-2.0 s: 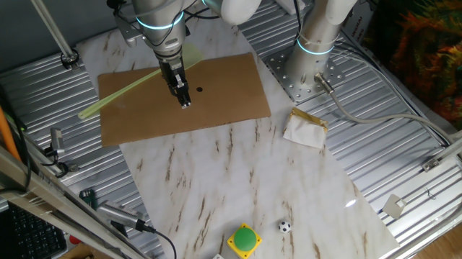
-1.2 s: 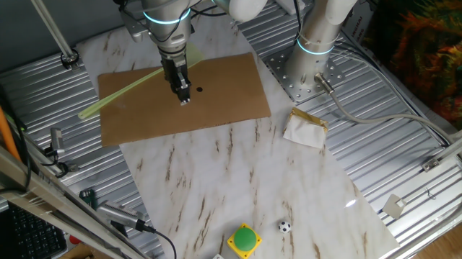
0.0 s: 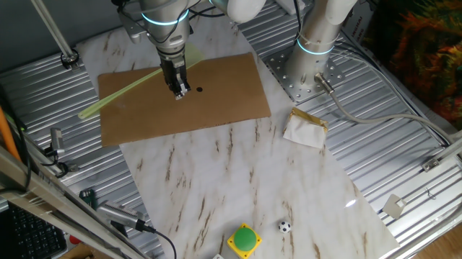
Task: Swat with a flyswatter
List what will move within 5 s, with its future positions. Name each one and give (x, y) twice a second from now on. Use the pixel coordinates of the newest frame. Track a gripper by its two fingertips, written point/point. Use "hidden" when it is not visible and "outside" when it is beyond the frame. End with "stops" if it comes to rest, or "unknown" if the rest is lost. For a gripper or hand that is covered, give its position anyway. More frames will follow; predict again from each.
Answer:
gripper: (178, 97)/(178, 97) (178, 96)/(178, 96) (178, 97)/(178, 97) (178, 97)/(178, 97) (179, 96)/(179, 96) (179, 96)/(179, 96) (179, 97)/(179, 97) (179, 97)/(179, 97) (166, 92)/(166, 92) (141, 88)/(141, 88) (127, 97)/(127, 97)

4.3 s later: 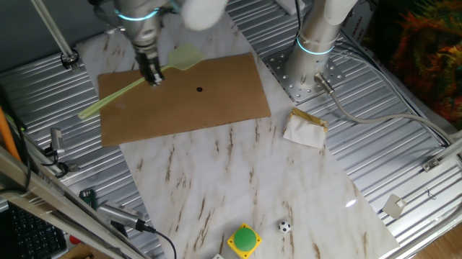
gripper: (152, 88)/(152, 88) (128, 96)/(128, 96) (126, 92)/(126, 92) (125, 89)/(125, 89) (125, 88)/(125, 88) (125, 88)/(125, 88) (125, 88)/(125, 88) (124, 88)/(124, 88) (122, 89)/(122, 89) (114, 92)/(114, 92) (112, 94)/(112, 94)

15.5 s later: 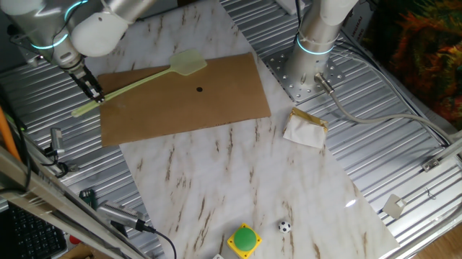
light green flyswatter: (147, 79) (147, 83) (150, 87) (154, 91) (156, 95) (159, 98) stops
gripper: (103, 104)/(101, 100) (101, 106)/(99, 103) (104, 109)/(102, 106) (106, 114)/(105, 111) (110, 117)/(108, 113) (112, 119)/(110, 115) (116, 119)/(114, 115) stops

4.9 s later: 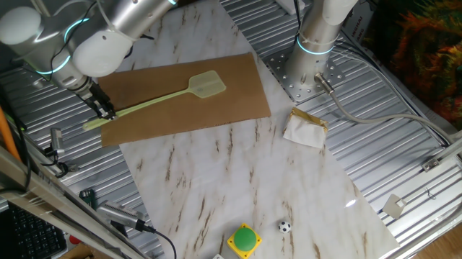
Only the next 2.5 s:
gripper: (116, 118)/(114, 115) (116, 119)/(113, 114) (117, 122)/(111, 110) (125, 119)/(119, 106) (129, 115)/(123, 103) (129, 115)/(123, 103)

